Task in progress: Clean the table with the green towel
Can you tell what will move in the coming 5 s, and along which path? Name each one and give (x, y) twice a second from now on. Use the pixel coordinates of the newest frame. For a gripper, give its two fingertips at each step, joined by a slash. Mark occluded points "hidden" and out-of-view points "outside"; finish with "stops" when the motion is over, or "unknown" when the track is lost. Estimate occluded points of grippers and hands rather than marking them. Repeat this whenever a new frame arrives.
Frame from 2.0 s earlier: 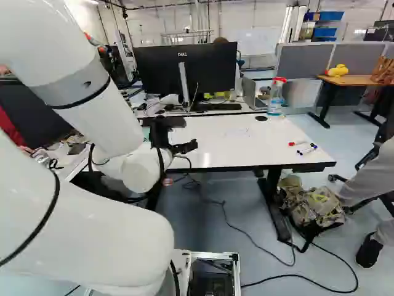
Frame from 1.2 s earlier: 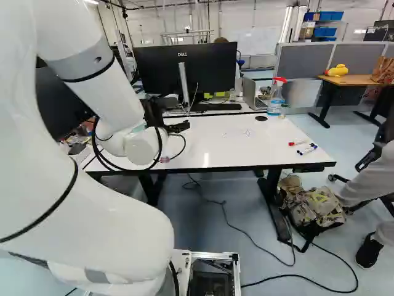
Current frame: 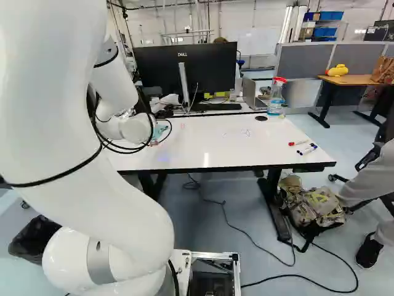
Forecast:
green towel: (148, 132) (148, 132) (148, 132) (148, 132) (148, 132) (148, 132) (146, 130) (153, 127) (160, 122) (167, 117) (174, 115)
robot's right gripper: (146, 115)/(171, 112) (141, 114)/(165, 111) (138, 119)/(161, 116) (138, 125)/(159, 121) (137, 130)/(158, 126) (138, 132)/(158, 128) (147, 131)/(151, 131) (152, 125)/(156, 125) (160, 119)/(164, 118) (166, 113)/(170, 113) (174, 112)/(178, 112)

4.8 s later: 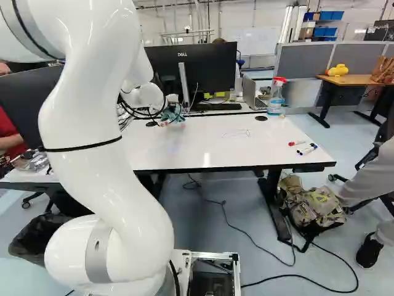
green towel: (172, 115) (177, 115) (181, 115) (184, 117) (184, 122) (185, 126) (186, 127) (186, 127) (186, 126) (184, 124) (181, 124)
robot's right gripper: (171, 112)/(175, 112) (179, 112)/(183, 112) (182, 112)/(186, 111) (183, 114)/(186, 114) (183, 120)/(187, 120) (184, 124)/(188, 124) (184, 126)/(188, 126) (184, 128)/(188, 127) (184, 126)/(188, 126) (184, 123)/(187, 123) (179, 123)/(182, 123)

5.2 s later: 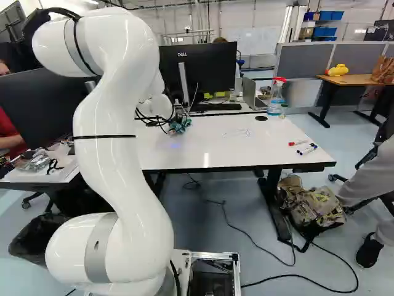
green towel: (180, 125) (183, 127) (188, 127) (191, 124) (190, 122) (185, 123) (183, 126) (182, 128) (183, 128) (187, 128) (188, 130)
robot's right gripper: (178, 124)/(181, 124) (181, 127)/(184, 127) (188, 127)/(191, 127) (190, 124)/(194, 124) (189, 121)/(192, 121) (184, 122)/(187, 122) (181, 126)/(185, 126) (181, 130)/(184, 130) (181, 128)/(185, 127) (186, 125)/(190, 125) (187, 129)/(191, 129)

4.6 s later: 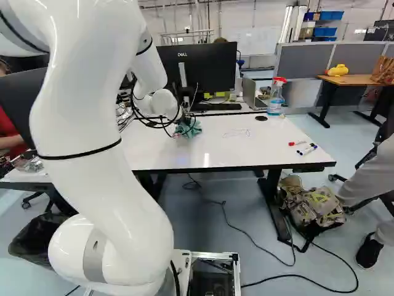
green towel: (188, 128) (189, 130) (189, 132) (188, 126) (187, 118) (184, 115) (183, 117) (182, 120) (182, 122) (182, 123) (185, 124)
robot's right gripper: (186, 126)/(190, 126) (187, 130)/(192, 130) (187, 130)/(191, 130) (188, 122)/(192, 122) (186, 116)/(190, 116) (183, 113)/(187, 113) (180, 114)/(184, 114) (180, 118)/(184, 118) (181, 121)/(184, 121) (181, 124)/(184, 124) (181, 127)/(185, 127)

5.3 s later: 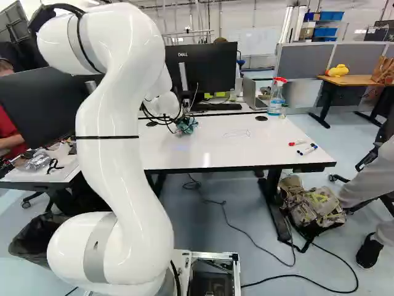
green towel: (186, 125) (189, 123) (184, 123) (186, 125) (188, 126) (191, 126) (194, 129) (196, 131) (198, 133) (204, 129) (213, 127)
robot's right gripper: (185, 127)/(189, 126) (187, 124)/(191, 123) (182, 124)/(186, 124) (185, 127)/(188, 127) (187, 126)/(190, 126) (189, 124)/(193, 124) (193, 127)/(197, 127) (196, 131)/(200, 131) (196, 131)/(200, 131) (202, 126)/(206, 126) (211, 124)/(216, 125)

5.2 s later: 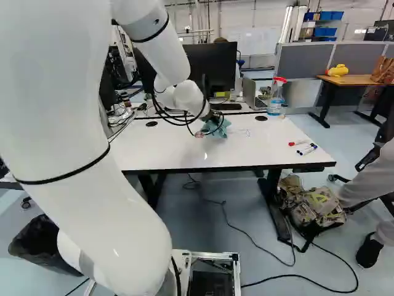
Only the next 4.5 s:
green towel: (216, 127) (218, 131) (220, 135) (220, 138) (222, 140) (227, 143) (236, 142) (246, 142) (252, 138) (252, 133)
robot's right gripper: (215, 125)/(219, 125) (218, 126)/(222, 127) (218, 132)/(222, 133) (218, 138)/(222, 138) (218, 139)/(223, 139) (225, 142)/(230, 143) (235, 142)/(239, 143) (244, 141)/(249, 142) (250, 137)/(255, 139) (250, 133)/(254, 134)

